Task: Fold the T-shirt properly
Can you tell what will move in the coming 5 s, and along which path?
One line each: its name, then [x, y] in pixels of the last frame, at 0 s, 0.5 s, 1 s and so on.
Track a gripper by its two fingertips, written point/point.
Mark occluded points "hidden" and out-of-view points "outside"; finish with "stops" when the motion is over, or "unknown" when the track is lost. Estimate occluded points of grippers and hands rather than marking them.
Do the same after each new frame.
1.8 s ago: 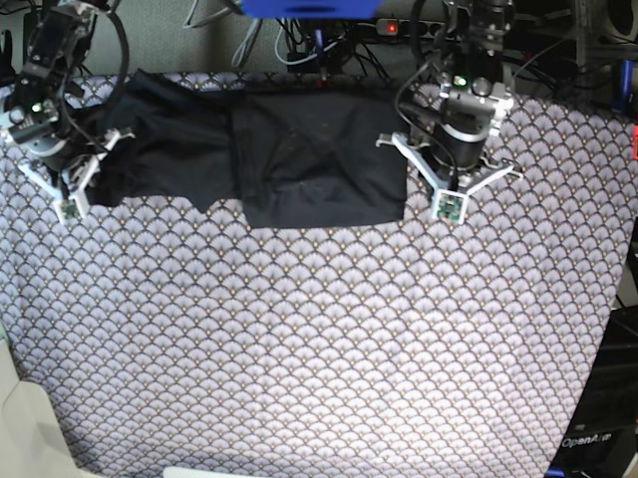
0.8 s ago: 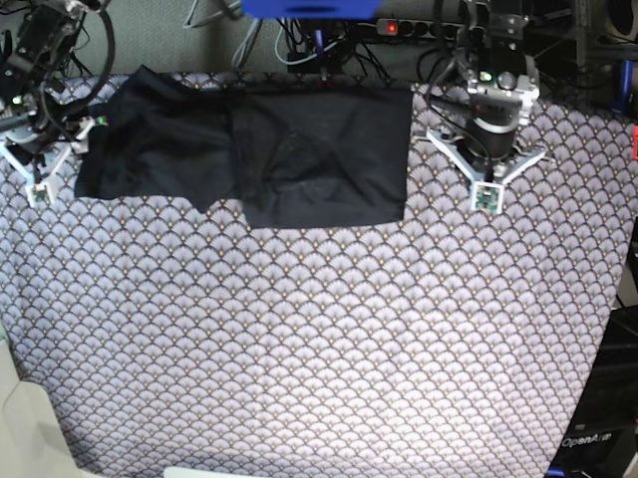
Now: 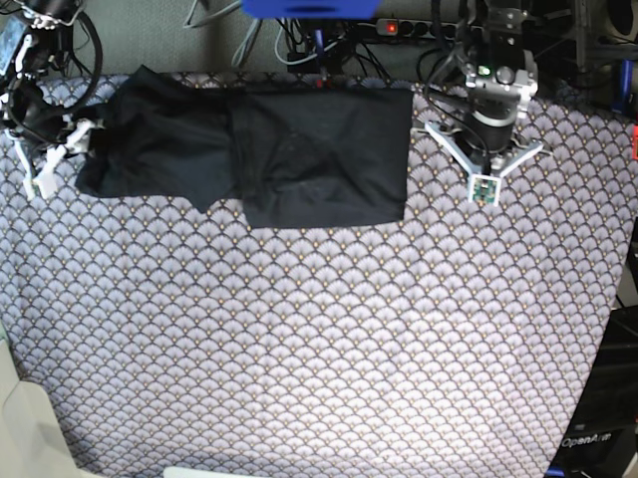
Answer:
black T-shirt: [253, 151] [253, 151] [253, 151] [254, 151] [256, 151] [262, 152] [274, 153] [309, 162] [341, 166] [357, 164] [359, 163]
robot's left gripper: [467, 182]/[467, 182] [468, 177]/[468, 177] [468, 174]/[467, 174] [477, 176]/[477, 176] [485, 180]/[485, 180] [503, 180]/[503, 180] [540, 174]/[540, 174] [584, 152]/[584, 152] [579, 135]/[579, 135] [569, 127]/[569, 127] [569, 127]/[569, 127]
robot's right gripper: [104, 149]/[80, 151] [115, 152]/[90, 155] [105, 158]/[82, 160] [117, 154]/[94, 154] [136, 159]/[127, 159] [128, 152]/[124, 153] [163, 161]/[159, 163] [246, 195]/[241, 197] [367, 205]/[363, 209] [397, 199]/[393, 203] [426, 166]/[418, 176]

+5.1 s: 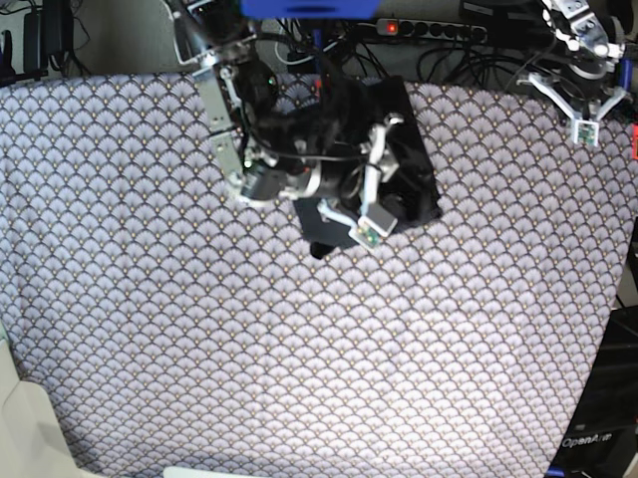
black T-shirt: [360, 162] [365, 161] [365, 161] [365, 161] [363, 162] [360, 162] [357, 162] [354, 163] [352, 168] [348, 177] [342, 183]
robot's left gripper: [565, 125]/[565, 125] [566, 121]/[565, 121] [548, 131]/[547, 131] [529, 140]/[529, 140] [527, 140]/[526, 140] [526, 140]/[526, 140] [525, 148]/[525, 148] [521, 147]/[521, 147] [446, 149]/[446, 149] [421, 182]/[421, 182] [335, 252]/[335, 252]
robot's right gripper: [428, 167]/[414, 182] [431, 175]/[418, 195] [342, 201]/[338, 208] [303, 192]/[299, 197] [328, 203]/[325, 208] [323, 182]/[320, 186] [294, 173]/[291, 176] [279, 193]/[276, 198] [243, 176]/[239, 179] [277, 140]/[274, 143] [304, 101]/[301, 104]

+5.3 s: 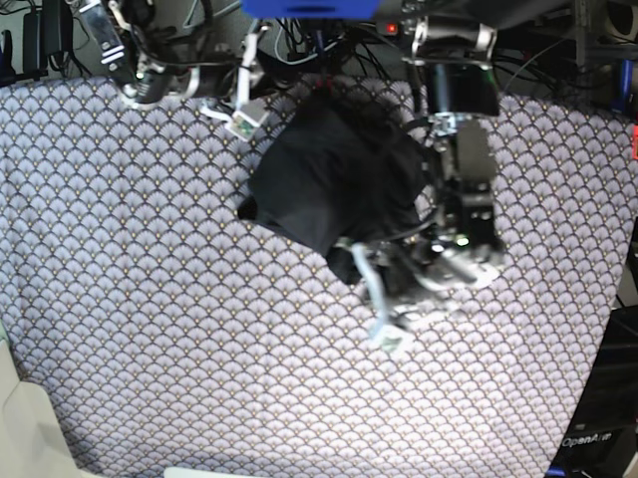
black T-shirt: [337, 183] [332, 187] [326, 191] [321, 194] [307, 194] stops
robot's left gripper: [353, 300]/[353, 300] [429, 157]/[428, 157] [402, 152]/[402, 152] [384, 196]/[384, 196] [347, 244]/[347, 244] [416, 217]/[416, 217] [429, 137]/[429, 137] [450, 126]/[450, 126] stops
robot's right gripper: [295, 76]/[292, 80] [212, 150]/[209, 153] [211, 206]/[208, 210] [264, 158]/[262, 162] [277, 105]/[274, 109] [222, 130]/[219, 134] [274, 181]/[271, 186] [322, 147]/[319, 151] [319, 150]/[317, 153] [355, 150]/[353, 155] [362, 168]/[360, 172]

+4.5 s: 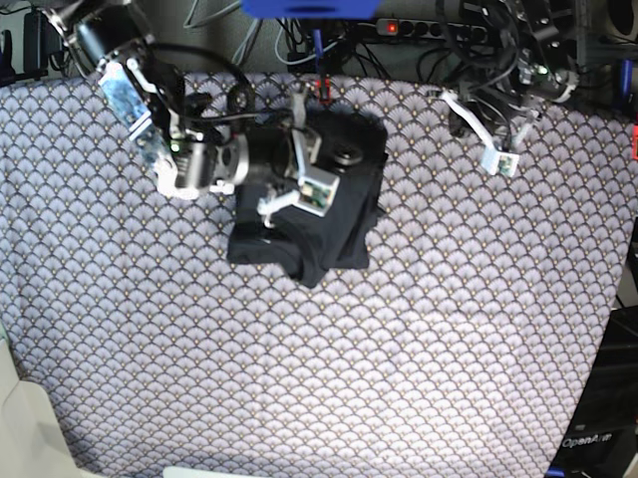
robot's left gripper: [450, 132]/[450, 132] [450, 127]/[450, 127] [457, 129]/[457, 129] [463, 141]/[463, 141] [487, 250]/[487, 250] [378, 312]/[345, 298] [316, 282]/[288, 270] [300, 280]/[299, 280] [351, 295]/[350, 295] [352, 288]/[351, 288] [315, 290]/[315, 289]
robot's right gripper: [355, 150]/[353, 155] [362, 168]/[360, 172] [370, 165]/[368, 168] [365, 166]/[364, 170] [202, 231]/[200, 235] [130, 192]/[127, 195] [133, 184]/[130, 187] [133, 180]/[130, 183] [134, 176]/[131, 179] [139, 171]/[135, 174] [142, 162]/[139, 166]

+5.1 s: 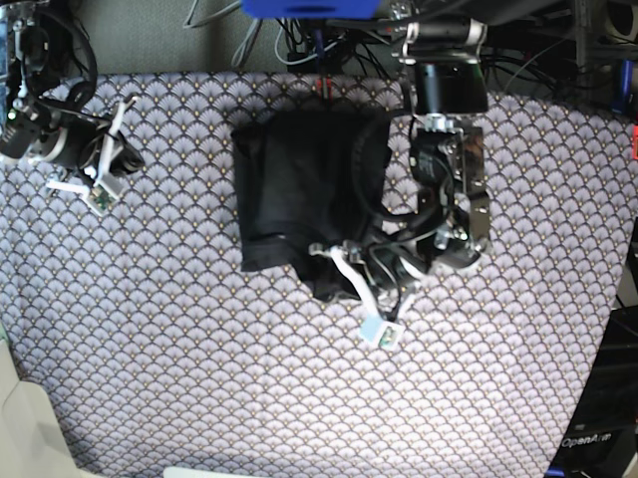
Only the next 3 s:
robot's left gripper: [314, 292]/[314, 292] [349, 300]/[334, 296] [501, 193]/[501, 193] [522, 99]/[522, 99] [457, 16]/[457, 16] outside [422, 24]/[422, 24]
robot's right gripper: [142, 162]/[139, 166] [141, 163]/[138, 166] [113, 174]/[109, 176] [41, 75]/[37, 76] outside outside [153, 4]/[149, 5]

